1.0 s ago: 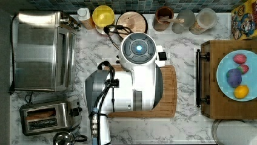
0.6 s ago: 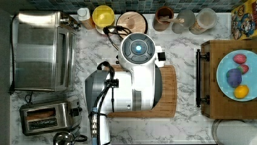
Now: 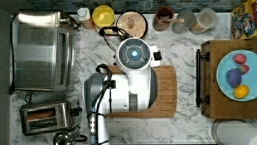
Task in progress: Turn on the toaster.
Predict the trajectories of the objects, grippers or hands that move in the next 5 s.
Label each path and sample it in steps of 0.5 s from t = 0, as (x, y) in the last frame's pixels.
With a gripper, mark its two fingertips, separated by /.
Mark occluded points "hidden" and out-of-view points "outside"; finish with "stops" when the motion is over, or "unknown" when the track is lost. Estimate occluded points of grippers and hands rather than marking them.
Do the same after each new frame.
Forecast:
gripper: (131, 67)/(128, 64) (114, 78)/(110, 76) (96, 95)/(92, 95) (88, 110)/(84, 110) (86, 112)/(83, 112) (81, 113)/(77, 113) (75, 115)/(71, 115) (76, 112)/(72, 113) (79, 110)/(75, 111) (79, 113)/(76, 113) (81, 111)/(78, 111)

